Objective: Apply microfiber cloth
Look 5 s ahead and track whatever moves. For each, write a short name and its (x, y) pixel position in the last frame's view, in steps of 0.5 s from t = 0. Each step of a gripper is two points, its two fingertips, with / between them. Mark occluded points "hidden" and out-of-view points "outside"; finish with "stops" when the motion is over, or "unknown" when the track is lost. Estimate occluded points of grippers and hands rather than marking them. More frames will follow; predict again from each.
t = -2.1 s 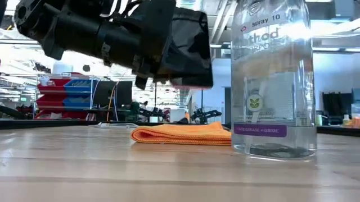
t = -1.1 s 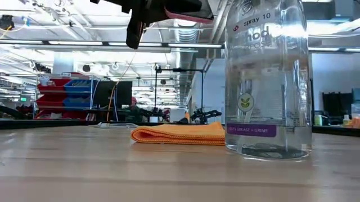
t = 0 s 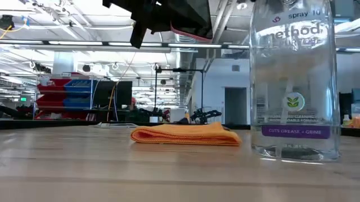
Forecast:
smartphone with pink edges: (190, 6) (192, 36) (194, 67) (196, 91) (197, 90) (195, 88) (192, 88) (194, 85) (195, 86) (192, 86) (183, 87)
clear spray bottle: (294, 58) (312, 64) (329, 70) (343, 74) stops
orange microfiber cloth: (186, 134) (188, 135) (190, 135) (191, 135) (189, 135) (186, 135) (183, 135) (178, 136) (177, 136) stops
left gripper: (204, 24)/(199, 19) (205, 59)/(200, 54) (206, 93)/(201, 88) (208, 121)/(201, 116) (207, 121)/(201, 116) (203, 119)/(196, 114) (199, 121)/(191, 115) (195, 110)/(183, 102) (186, 96)/(180, 92) (184, 96)/(180, 93) (175, 97)/(172, 93)
right gripper: outside outside outside (305, 25)/(323, 20) outside outside (208, 59)/(201, 50) (214, 58)/(205, 37) (216, 59)/(207, 38) (216, 50)/(209, 28) (220, 44)/(215, 19)

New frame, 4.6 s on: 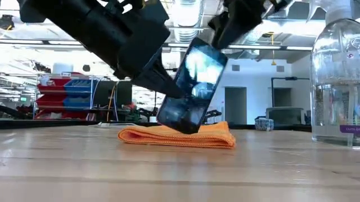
smartphone with pink edges: (192, 86) (181, 87) (170, 89) (179, 80) (178, 86) (169, 91) (151, 91) (149, 101) (157, 113) (160, 109) (162, 107)
orange microfiber cloth: (177, 136) (175, 136) (173, 136) (182, 136) (183, 136) (182, 136) (181, 134) (183, 133) (186, 133) stops
left gripper: (184, 96)/(180, 93) (173, 97)/(170, 93) (163, 98)/(160, 94) (170, 88)/(167, 85) (169, 96)/(166, 92) (159, 106)/(158, 101) (130, 123)/(133, 116) (121, 126)/(125, 119) (128, 118)/(132, 114) (138, 113)/(138, 109) (146, 109)/(145, 104)
right gripper: (216, 48)/(209, 26) (220, 43)/(217, 18) (225, 39)/(224, 10) (223, 38)/(224, 10) (219, 37)/(223, 10) (205, 33)/(209, 22) (206, 80)/(205, 76) (208, 104)/(202, 101) (204, 101)/(195, 97) (186, 81)/(174, 70) (175, 128)/(172, 103)

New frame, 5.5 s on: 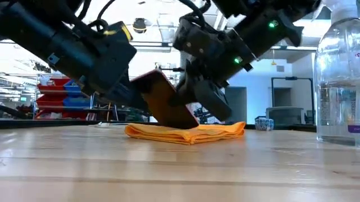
smartphone with pink edges: (164, 100) (168, 91) (172, 82) (171, 79) (169, 77) (171, 79) (175, 85) (169, 93) (149, 79) (143, 81) (147, 92)
orange microfiber cloth: (185, 133) (188, 134) (192, 135) (192, 135) (192, 135) (192, 135) (190, 136) (187, 132) (163, 128) (155, 128) (159, 130)
left gripper: (150, 112)/(149, 104) (155, 100)/(152, 95) (159, 89)/(156, 85) (166, 80)/(161, 77) (163, 77)/(160, 74) (165, 77)/(163, 74) (170, 85)/(168, 82) (163, 94)/(160, 90) (143, 79)/(141, 76) (137, 81)/(135, 78) (140, 91)/(138, 88)
right gripper: (170, 103)/(173, 97) (176, 91)/(178, 86) (181, 78)/(182, 74) (171, 74)/(174, 71) (197, 86)/(193, 82) (229, 116)/(226, 113) (245, 132)/(241, 128) (228, 125)/(224, 122) (192, 107)/(188, 104) (192, 107)/(187, 104) (213, 119)/(208, 116)

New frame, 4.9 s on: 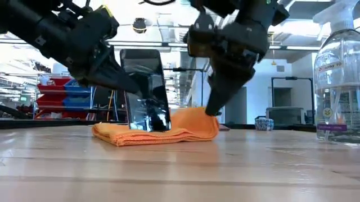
smartphone with pink edges: (146, 91) (150, 93) (151, 92) (148, 89) (147, 91) hidden (150, 80) (150, 70) hidden hidden (149, 78)
orange microfiber cloth: (158, 129) (161, 134) (161, 134) (160, 134) (152, 117) (138, 90) (122, 99) (130, 86) (129, 85) (126, 86) (141, 94)
left gripper: (139, 91)/(137, 88) (145, 91)/(142, 88) (144, 91)/(142, 88) (141, 89)/(139, 86) (139, 90)/(137, 86) (139, 80)/(137, 76) (138, 76)/(137, 72) (140, 69)/(138, 65) (139, 69)/(137, 65) (137, 71)/(136, 67) (138, 75)/(137, 71)
right gripper: (211, 116)/(206, 113) (219, 134)/(215, 131) (222, 122)/(213, 116) (209, 131)/(217, 128) (181, 82)/(182, 77) (151, 36)/(150, 31) (145, 62)/(143, 57) (141, 41)/(140, 36) (139, 37)/(137, 32) (136, 37)/(134, 32) (152, 50)/(151, 45)

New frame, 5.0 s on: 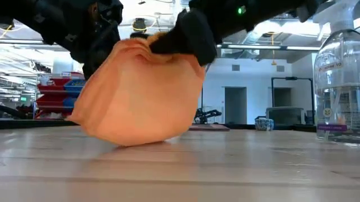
smartphone with pink edges: (149, 78) hidden (154, 80) (154, 78) (156, 75) (152, 69) (153, 64) (162, 56) (166, 49) (164, 49) (163, 50)
orange microfiber cloth: (141, 94) (137, 80) (160, 93) (161, 94) (159, 96) (181, 111) (192, 114) (172, 100) (149, 90) (157, 91) (157, 93)
left gripper: (138, 75)/(137, 71) (137, 74)/(136, 70) (142, 74)/(140, 70) (143, 72)/(141, 68) (146, 68)/(143, 65) (146, 60)/(143, 56) (152, 53)/(149, 49) (163, 47)/(160, 44) (169, 41)/(165, 38) stops
right gripper: (152, 50)/(151, 45) (147, 35)/(146, 30) (164, 45)/(162, 40) (156, 46)/(155, 41) (147, 48)/(146, 43) (169, 79)/(168, 74) (187, 86)/(186, 81) (177, 57)/(178, 52) (157, 42)/(156, 37) (167, 44)/(166, 39) (169, 49)/(169, 44)

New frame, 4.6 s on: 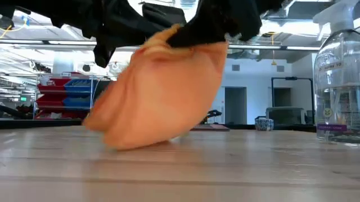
smartphone with pink edges: (163, 49) (164, 50) (164, 51) (163, 51) (159, 48) hidden hidden (157, 44) hidden hidden (160, 41)
orange microfiber cloth: (158, 91) (157, 94) (156, 96) (157, 94) (160, 76) (154, 53) (148, 64) (167, 49) (157, 64) (153, 55) (167, 45)
left gripper: (170, 39)/(166, 35) (167, 41)/(164, 37) (165, 42)/(162, 39) (162, 43)/(160, 39) (160, 36)/(157, 33) (152, 33)/(149, 30) (149, 42)/(147, 38) (152, 37)/(150, 34) (147, 43)/(145, 40) (147, 39)/(145, 36) (151, 35)/(148, 32)
right gripper: (169, 45)/(168, 40) (170, 50)/(169, 45) (170, 55)/(169, 49) (171, 54)/(170, 49) (171, 32)/(170, 27) (159, 8)/(158, 3) (152, 14)/(151, 10) (171, 5)/(170, 2) (154, 14)/(153, 9) (152, 8)/(151, 3) (172, 3)/(171, 0)

